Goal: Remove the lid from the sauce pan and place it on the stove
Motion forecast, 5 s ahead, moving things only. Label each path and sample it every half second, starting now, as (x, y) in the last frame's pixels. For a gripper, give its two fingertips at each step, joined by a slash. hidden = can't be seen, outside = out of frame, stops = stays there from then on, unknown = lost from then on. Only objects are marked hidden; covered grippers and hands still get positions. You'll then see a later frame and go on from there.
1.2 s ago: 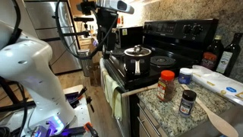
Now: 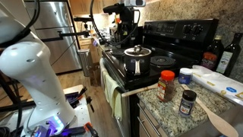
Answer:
glass pot lid: (138, 51) (138, 51) (138, 51) (138, 51) (138, 50) (132, 48) (124, 46) (116, 43) (116, 44) (120, 48) (120, 52)
gripper: (131, 45)/(122, 42) (140, 46)/(132, 43) (144, 49)/(136, 47) (142, 50)/(138, 50) (139, 50)/(138, 49) (138, 43)/(137, 43) (124, 41)/(123, 41) (113, 43)/(112, 43) (118, 43)/(117, 43) (120, 46)/(119, 46) (119, 52)/(118, 52)

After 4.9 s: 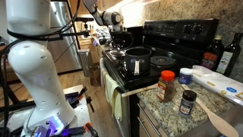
glass pot lid: (120, 52) (122, 53) (124, 55) (126, 56) stops
gripper: (119, 52)/(118, 52) (123, 52)/(122, 52) (125, 53)/(124, 53) (127, 55)/(126, 56) (127, 57)/(126, 57) (128, 54)/(123, 55) (128, 38)/(118, 39) (132, 21)/(121, 23) (131, 21)/(121, 22) (126, 21)/(118, 23) (122, 26)/(115, 26)

